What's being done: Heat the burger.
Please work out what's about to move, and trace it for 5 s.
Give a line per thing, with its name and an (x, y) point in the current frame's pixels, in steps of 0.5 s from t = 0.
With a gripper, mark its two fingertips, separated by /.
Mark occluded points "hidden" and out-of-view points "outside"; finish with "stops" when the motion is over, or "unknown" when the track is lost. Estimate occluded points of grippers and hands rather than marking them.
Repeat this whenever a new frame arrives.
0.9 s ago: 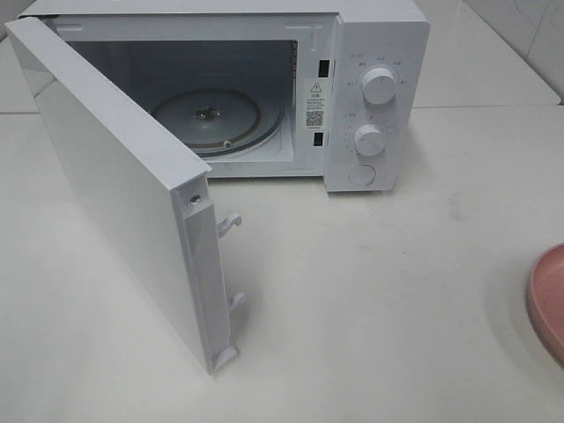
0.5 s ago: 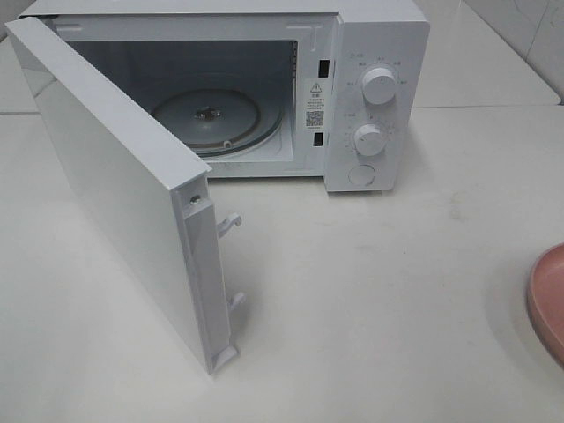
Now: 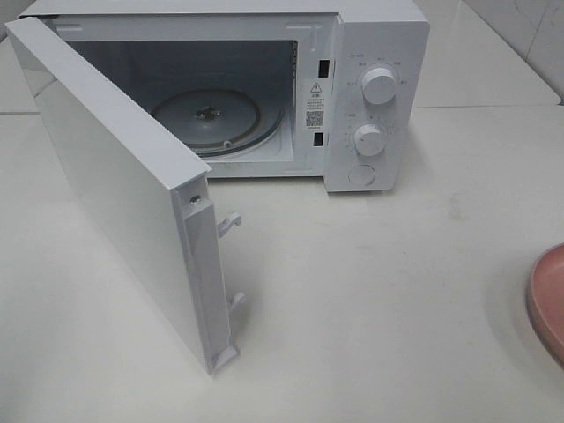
white microwave door: (123, 180) (123, 180) (123, 180) (123, 180) (123, 180) (133, 174) (158, 155) (176, 129) (180, 111) (180, 108) (180, 106)
black gripper: outside outside outside outside outside (69, 151)/(83, 190) (135, 140)/(161, 176) (184, 113)/(222, 138) (221, 89)/(264, 108) (246, 84)/(290, 102) (251, 107)/(286, 123)

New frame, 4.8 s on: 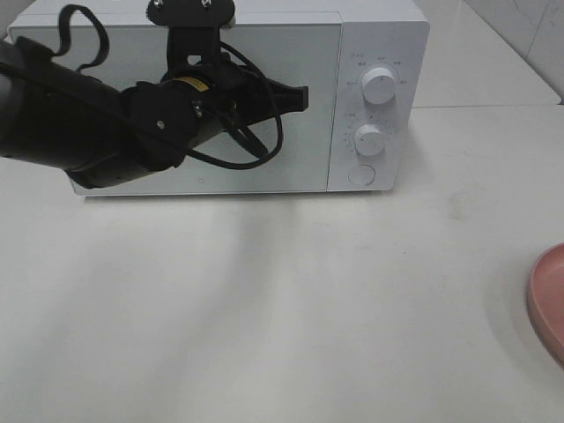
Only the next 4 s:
black gripper: (261, 80)/(305, 98) (237, 146)/(258, 160) (189, 201)/(191, 212) (73, 209)/(75, 220) outside outside outside outside outside

